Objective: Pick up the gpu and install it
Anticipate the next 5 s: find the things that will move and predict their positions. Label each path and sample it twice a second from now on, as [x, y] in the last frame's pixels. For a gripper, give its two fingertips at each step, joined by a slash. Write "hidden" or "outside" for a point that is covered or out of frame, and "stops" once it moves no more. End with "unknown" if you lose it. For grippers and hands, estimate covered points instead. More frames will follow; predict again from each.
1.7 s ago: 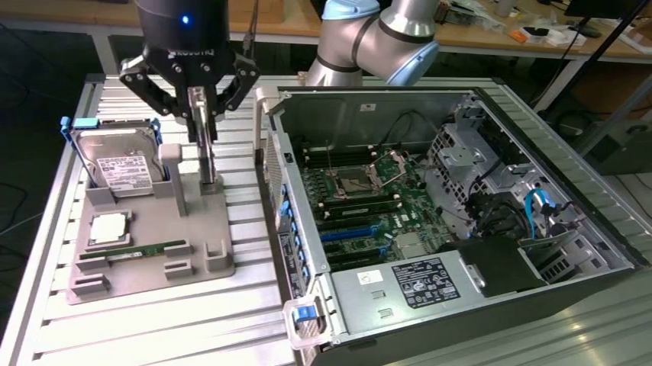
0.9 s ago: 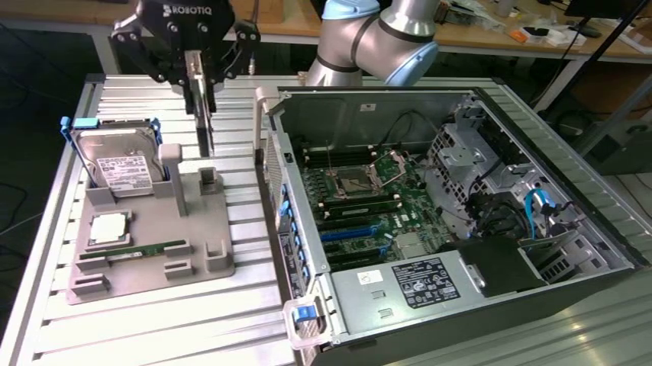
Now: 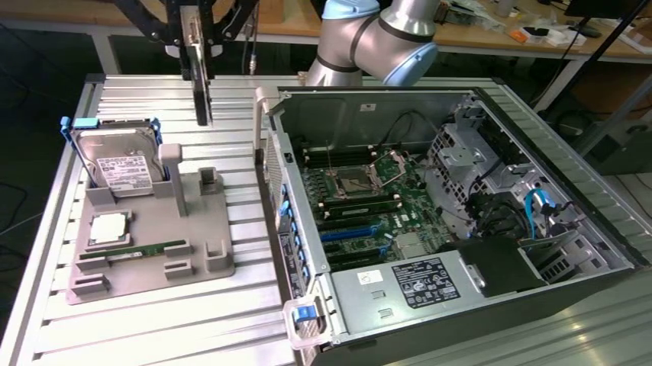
graphics card: [198, 72] [214, 71] [233, 72] [255, 72] [270, 73] [282, 74] [289, 76] [299, 78] [313, 79] [330, 81] [349, 82]
gripper: [207, 75]/[190, 75] [220, 72]/[203, 73] [241, 73]/[225, 73] [262, 73]/[246, 74] [277, 74]/[262, 74] [288, 75]/[273, 75] [294, 78]/[280, 79] [308, 80]/[294, 81] [323, 81]/[309, 82] [341, 82]/[327, 83] [359, 84]/[345, 84]

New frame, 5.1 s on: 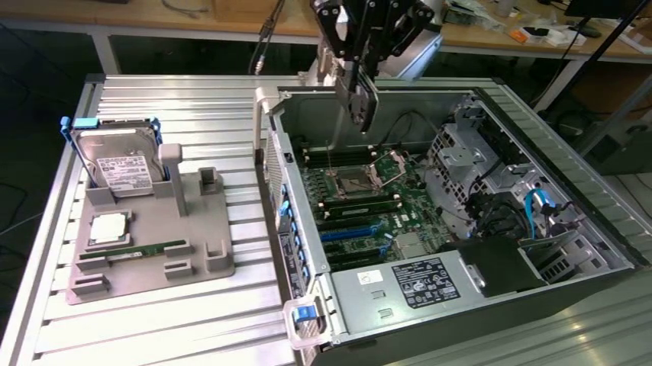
graphics card: [352, 82] [367, 82] [381, 83] [391, 83] [400, 83] stops
gripper: [362, 84]/[349, 85] [377, 85]/[365, 86] [392, 86]/[380, 87] [409, 87]/[397, 88] stops

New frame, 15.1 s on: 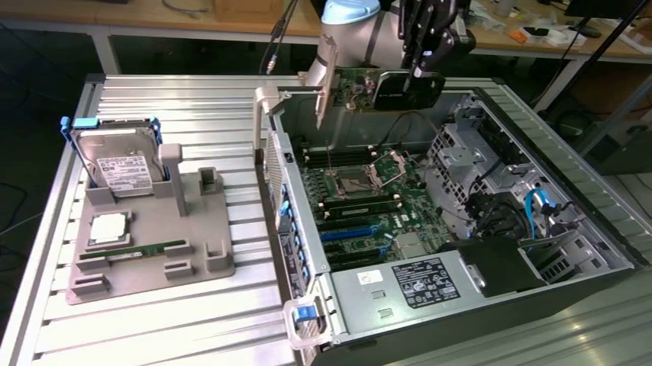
graphics card: [383, 89] [383, 89] [389, 90] [397, 90] [399, 90] [400, 95] [401, 101] [402, 108] [402, 115] [401, 123] [399, 131]
gripper: [405, 79]/[410, 87] [405, 79]/[410, 87] [414, 79]/[420, 87] [418, 79]/[424, 87] [418, 79]/[424, 87] [421, 79]/[427, 87] [424, 84]/[430, 92] [426, 94]/[432, 103] [425, 103]/[431, 111] [423, 111]/[429, 119] [421, 121]/[427, 130]

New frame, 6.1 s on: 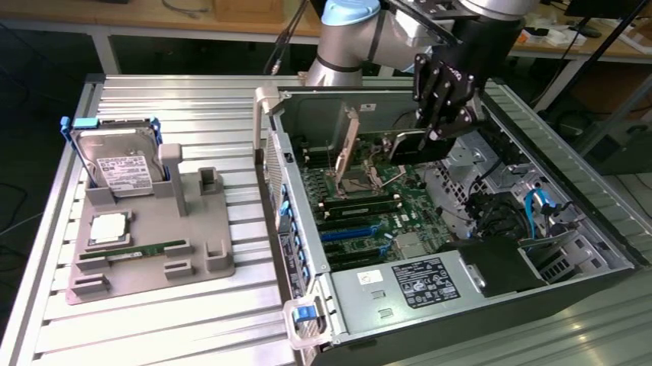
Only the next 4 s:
graphics card: [396, 149] [394, 158] [392, 165] [390, 171] [388, 177] [385, 183] [381, 189] [376, 194] [374, 200]
gripper: [419, 138]/[425, 147] [418, 145]/[424, 154] [416, 150]/[422, 159] [415, 156]/[420, 165] [413, 162]/[418, 172] [413, 169]/[418, 179] [408, 174]/[413, 184] [403, 179]/[408, 189] [402, 185]/[407, 195]

